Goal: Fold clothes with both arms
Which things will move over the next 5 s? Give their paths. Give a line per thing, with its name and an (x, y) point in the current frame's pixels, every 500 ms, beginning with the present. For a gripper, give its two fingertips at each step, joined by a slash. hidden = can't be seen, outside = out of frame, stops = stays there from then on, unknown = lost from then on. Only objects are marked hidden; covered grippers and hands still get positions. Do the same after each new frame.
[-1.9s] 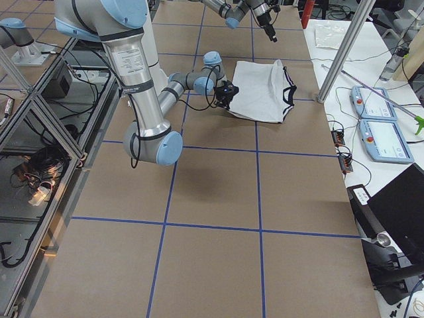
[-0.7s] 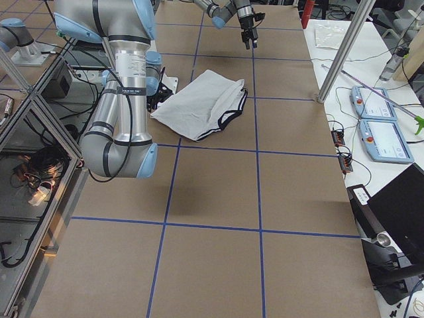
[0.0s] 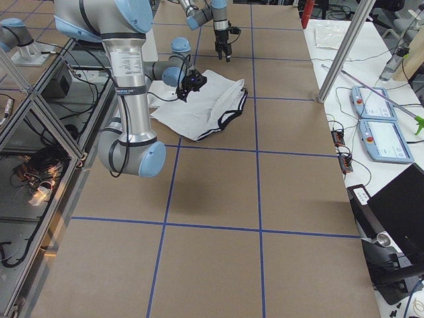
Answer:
grey shirt with black trim: (203, 106) (203, 106) (203, 106) (203, 106) (203, 106) (207, 104) (221, 99) (237, 96) (242, 96) stops
robot's left gripper: (222, 60)/(229, 62) (214, 65)/(221, 68) (210, 68)/(216, 72) (206, 70)/(212, 74) (207, 72)/(210, 75) (213, 71)/(213, 71) (240, 67)/(240, 68) (275, 70)/(275, 70) (278, 67)/(284, 69) (268, 57)/(273, 59) (266, 55)/(271, 57)
robot's right gripper: (196, 93)/(184, 102) (221, 86)/(209, 97) (224, 86)/(212, 96) (224, 82)/(212, 93) (225, 79)/(213, 90) (225, 77)/(213, 88) (225, 77)/(213, 88) (225, 78)/(213, 89) (225, 78)/(214, 89) (222, 85)/(212, 96) (217, 93)/(206, 103)

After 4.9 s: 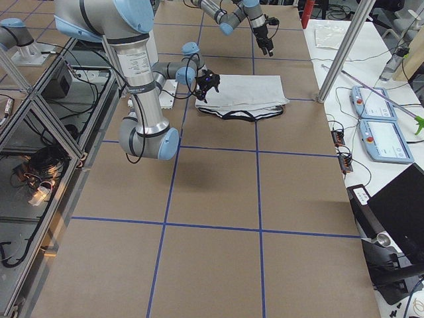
robot's right gripper: (217, 93)/(207, 102) (214, 100)/(203, 109) (211, 103)/(202, 111) (209, 104)/(202, 110) (209, 104)/(201, 110) (206, 107)/(204, 109) (205, 107)/(204, 107) (206, 106)/(202, 109) (207, 105)/(200, 111) (205, 108)/(202, 110) (204, 107)/(203, 108)

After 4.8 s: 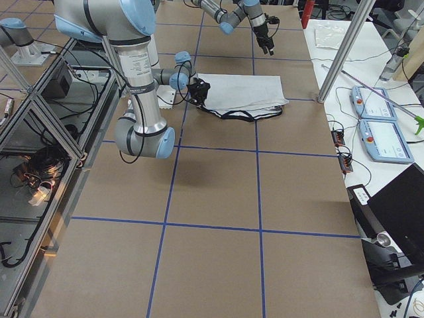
grey shirt with black trim: (240, 97) (240, 97) (239, 97) (239, 97) (238, 97) (236, 97) (232, 96) (228, 95) (224, 93) (232, 97) (236, 97)
robot's left gripper: (266, 54)/(272, 56) (265, 53)/(270, 54) (241, 55)/(247, 55) (211, 68)/(217, 69) (194, 75)/(200, 77) (192, 77)/(196, 79) (194, 75)/(194, 75) (189, 66)/(189, 66) (190, 54)/(190, 54) (217, 57)/(217, 57) (237, 61)/(237, 61)
robot's right gripper: (204, 107)/(203, 108) (205, 104)/(203, 105) (204, 101)/(203, 102) (202, 102)/(201, 103) (202, 103)/(201, 104) (200, 102)/(199, 103) (200, 101)/(199, 102) (190, 97)/(189, 98) (188, 90)/(187, 91) (214, 86)/(213, 87) (234, 92)/(233, 93)

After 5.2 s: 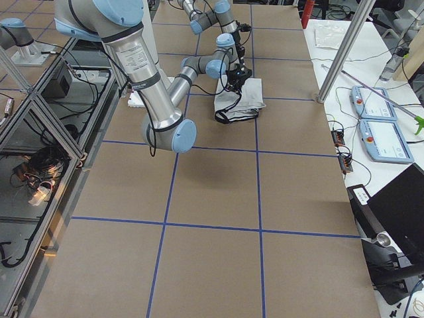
robot's left gripper: (243, 64)/(243, 64) (261, 66)/(263, 67) (267, 62)/(272, 63) (264, 54)/(266, 57) (263, 35)/(260, 39) (261, 14)/(256, 19) (252, 5)/(247, 10) outside/(246, 1) outside stops
robot's right gripper: (240, 94)/(239, 95) (262, 102)/(259, 105) (282, 102)/(273, 114) (281, 117)/(276, 130) (280, 152)/(280, 168) (276, 187)/(280, 207) (261, 198)/(264, 219) (244, 192)/(246, 214) (243, 188)/(246, 210) (242, 189)/(245, 210) (241, 191)/(244, 213)

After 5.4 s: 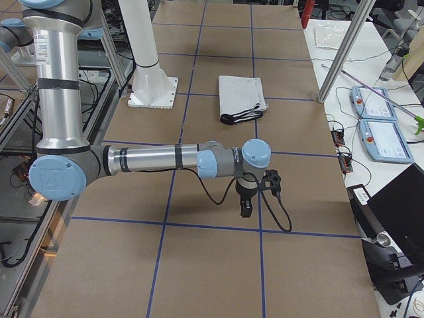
long reacher stick with green handle: (378, 95) (383, 91) (388, 88) (392, 88) (394, 91) (398, 89) (399, 88) (400, 88) (402, 88) (408, 82) (415, 70)
robot's right gripper: (241, 193)/(243, 214) (242, 195)/(244, 216) (245, 193)/(248, 215) (247, 186)/(248, 207) stops

